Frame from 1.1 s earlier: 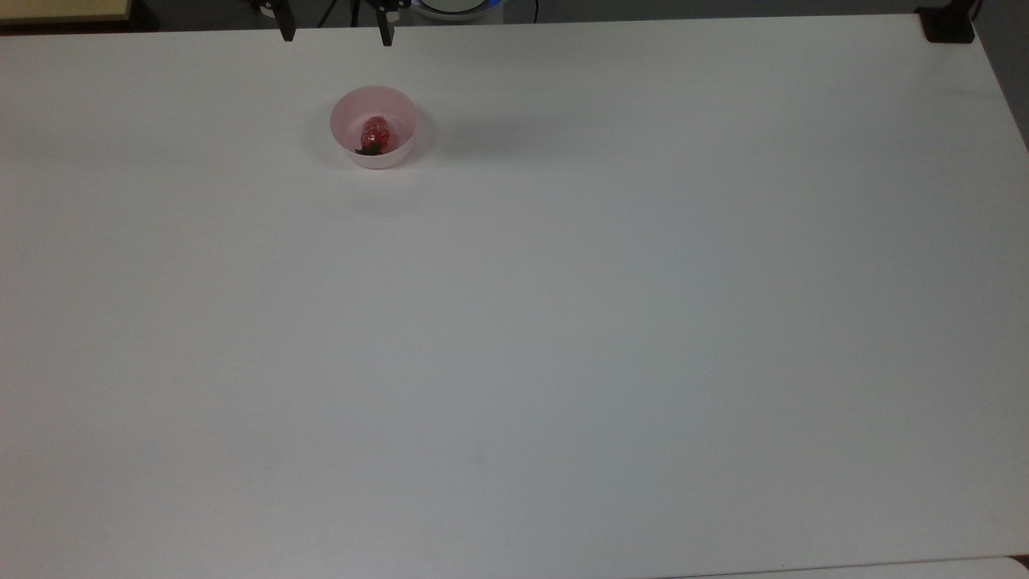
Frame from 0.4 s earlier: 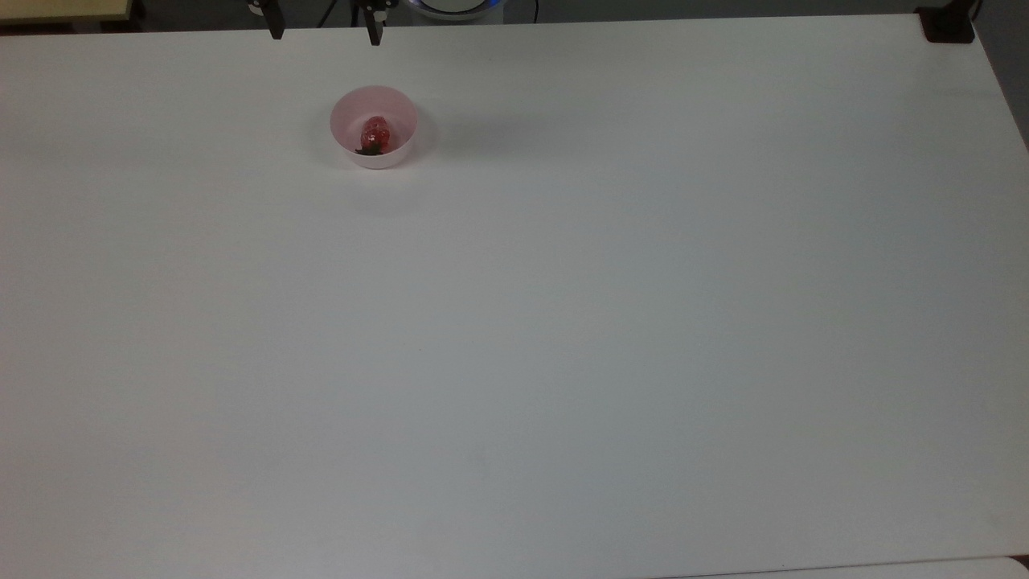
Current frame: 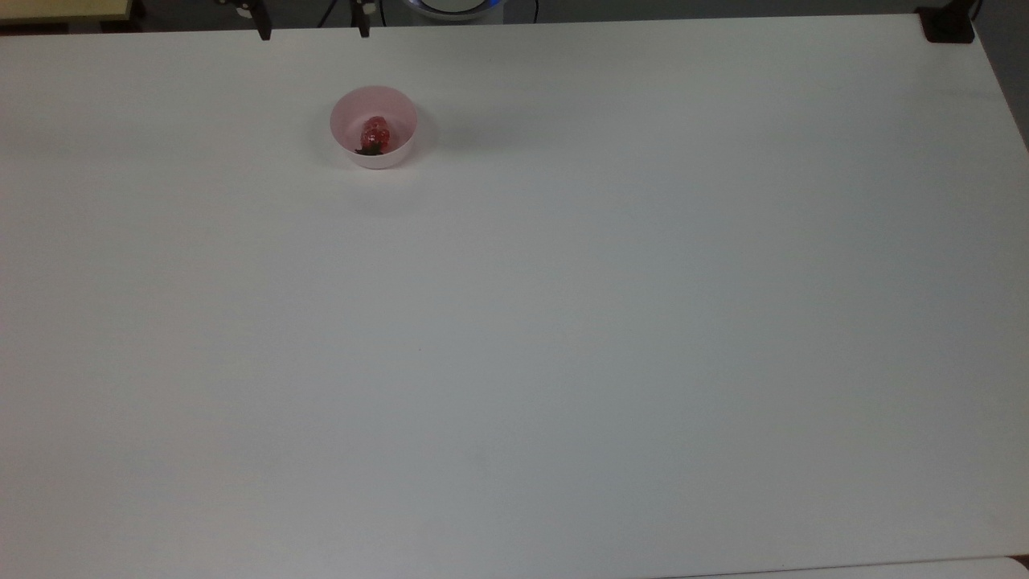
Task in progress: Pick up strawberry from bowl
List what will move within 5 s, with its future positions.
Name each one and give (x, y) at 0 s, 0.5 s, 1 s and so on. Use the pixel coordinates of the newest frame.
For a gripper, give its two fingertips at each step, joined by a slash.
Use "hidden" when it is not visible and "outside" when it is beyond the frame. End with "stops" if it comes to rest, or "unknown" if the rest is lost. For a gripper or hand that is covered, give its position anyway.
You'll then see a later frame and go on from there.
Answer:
red strawberry with green leaves: (373, 138) (373, 138) (373, 138) (373, 138) (373, 138) (373, 138) (361, 126) (331, 93) (225, 95) (211, 131) (211, 135)
gripper: (272, 29)/(359, 24) (257, 39)/(334, 28) (290, 76)/(357, 78) (332, 114)/(375, 121) (360, 132)/(400, 137) (351, 141)/(389, 147) (358, 144)/(384, 148) (332, 98)/(359, 101) (206, 99)/(233, 100) (198, 149)/(231, 151) (151, 67)/(221, 78)

